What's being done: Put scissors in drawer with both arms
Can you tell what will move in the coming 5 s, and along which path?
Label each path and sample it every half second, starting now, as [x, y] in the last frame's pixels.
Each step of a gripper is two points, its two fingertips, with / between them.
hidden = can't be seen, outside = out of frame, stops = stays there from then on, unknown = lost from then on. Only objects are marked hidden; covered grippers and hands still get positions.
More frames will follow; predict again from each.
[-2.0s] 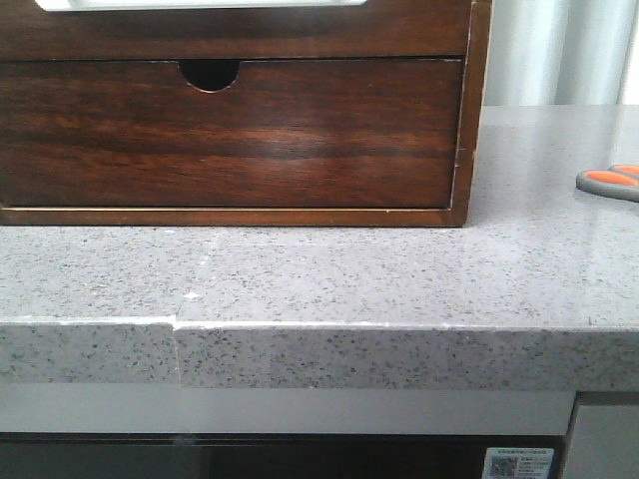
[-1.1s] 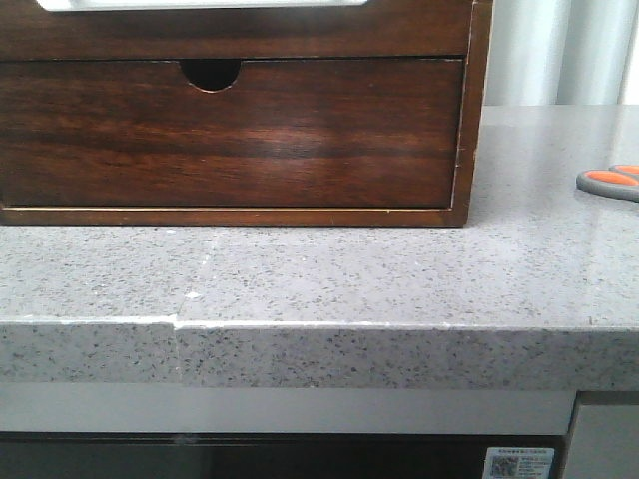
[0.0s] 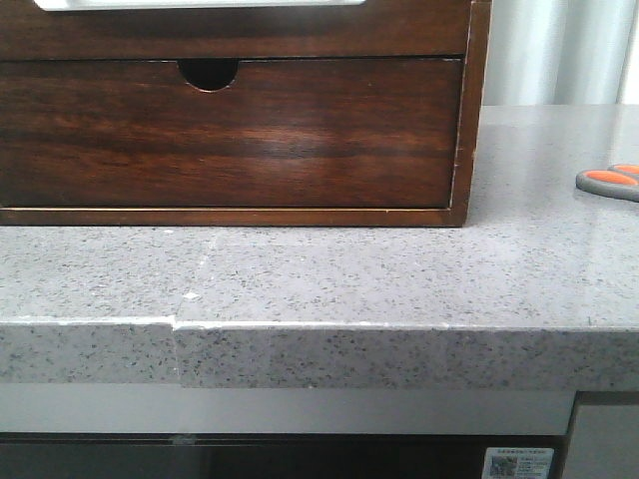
wooden drawer with white handle: [230, 28] [230, 28] [230, 28] [230, 28] [230, 28] [244, 35] [254, 42] stops
left gripper: outside outside outside [86, 11]/[52, 1] [110, 5]/[102, 0] [76, 9]/[66, 2] outside outside outside outside outside

